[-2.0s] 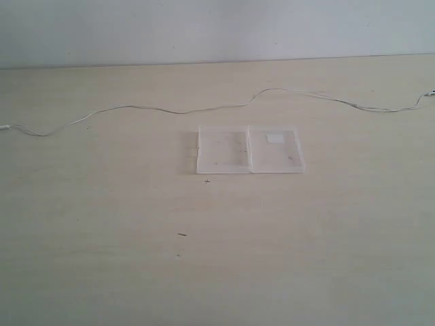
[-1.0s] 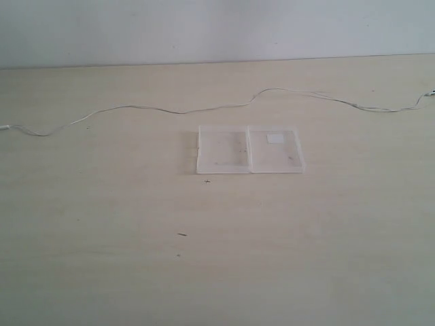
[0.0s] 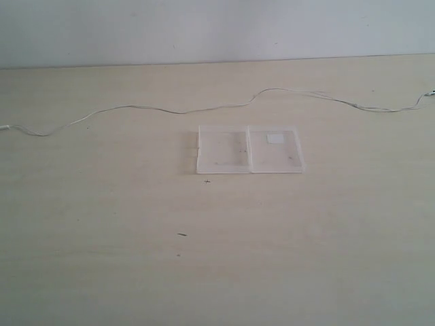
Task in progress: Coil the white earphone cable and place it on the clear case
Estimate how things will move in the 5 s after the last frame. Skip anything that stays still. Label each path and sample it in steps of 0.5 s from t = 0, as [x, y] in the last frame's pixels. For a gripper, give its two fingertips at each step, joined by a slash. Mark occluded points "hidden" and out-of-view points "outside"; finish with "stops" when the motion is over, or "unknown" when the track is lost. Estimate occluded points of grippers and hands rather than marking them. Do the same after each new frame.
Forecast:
robot's right gripper: outside outside outside outside [329, 32]/[330, 32] [275, 75]/[275, 75] [262, 68]/[265, 59] [341, 67]/[349, 51] [350, 74]/[365, 52] [283, 95]/[289, 71] [282, 100]/[282, 73]

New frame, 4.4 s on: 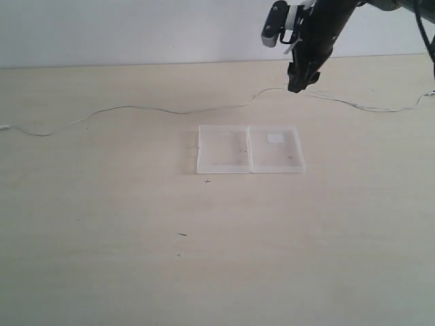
white earphone cable: [237, 106] [237, 106] [237, 106] [237, 106] [237, 106] [237, 106] [237, 107] [236, 107] [235, 101] [237, 86] [239, 76]
robot's right gripper: [293, 90]/[301, 66] [276, 102]/[278, 75] [272, 87]/[277, 61] [279, 52]/[299, 30] [283, 95]/[281, 71] [279, 94]/[276, 71] [262, 95]/[258, 71] [253, 101]/[249, 80] [253, 97]/[253, 97] [233, 52]/[233, 52] [225, 15]/[225, 15]

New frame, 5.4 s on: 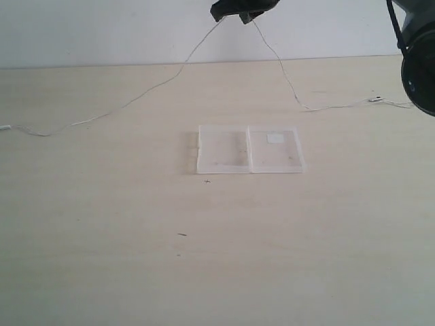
white earphone cable: [245, 76] [258, 73] [268, 69] [274, 63] [297, 69] [308, 66] [304, 77] [316, 70] [317, 84] [330, 113] [319, 129]
robot's right gripper: [245, 19]/[246, 19] outside outside outside outside outside outside outside outside outside outside

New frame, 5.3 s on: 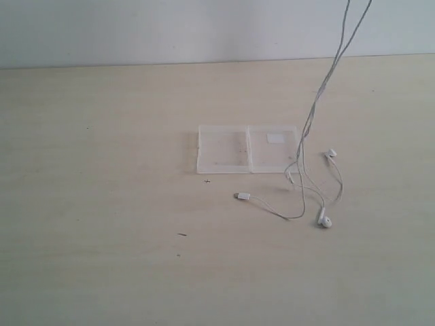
white earphone cable: [309, 136] [307, 136] [302, 135] [296, 134] [293, 133] [293, 132] [294, 132] [293, 132] [293, 131] [295, 129] [298, 128]
robot's left gripper: outside outside outside [153, 93]/[153, 93] [218, 82]/[241, 117] [271, 85]/[300, 123] [287, 92]/[317, 127] [284, 101]/[313, 135] [286, 104]/[311, 132] [296, 116]/[300, 121] [299, 120]/[300, 120]

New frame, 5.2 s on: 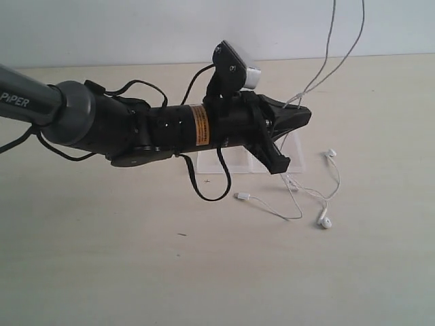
white earphone cable: [299, 127] [299, 123] [299, 121] [294, 117] [292, 122] [290, 125] [287, 125] [284, 124] [279, 123] [275, 123] [268, 124]
robot's left gripper: [305, 118]/[305, 118] [301, 109]/[302, 109] [282, 97]/[282, 98] [290, 77]/[290, 77] [290, 79]/[290, 80] [280, 82]/[281, 82] [280, 77]/[280, 77] [268, 72]/[269, 73] [251, 70]/[251, 70] [249, 70]/[250, 71] [247, 69]/[247, 70]
robot's right gripper: outside outside outside [404, 35]/[405, 35] [388, 63]/[409, 62] [370, 84]/[416, 80] [364, 94]/[419, 89] [345, 105]/[395, 100] [330, 109]/[377, 98] [323, 108]/[371, 95] [305, 139]/[353, 120]

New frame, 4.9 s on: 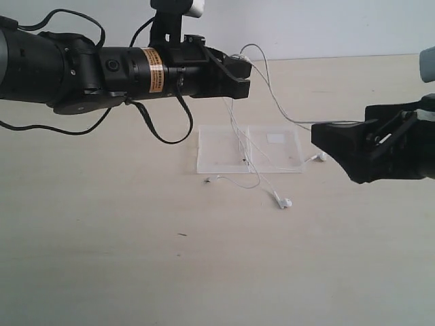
white earphone cable: [272, 124] [253, 122] [262, 130] [262, 134] [262, 122] [258, 93] [267, 87] [274, 87] stops
robot's left gripper: [248, 69]/[248, 69] [247, 70]/[247, 71] [265, 79]/[265, 79] [267, 84]/[267, 85] [269, 68]/[270, 68] [270, 23]/[271, 23] [293, 11]/[294, 12] [294, 13]/[295, 14] stops
robot's right gripper: [311, 131]/[360, 113] [302, 142]/[348, 124] [309, 97]/[339, 87] [311, 116]/[349, 96] [303, 120]/[346, 94] [294, 120]/[336, 84] [297, 92]/[343, 49] [295, 69]/[343, 26] [292, 55]/[337, 16] [294, 54]/[332, 23] [297, 50]/[329, 25]

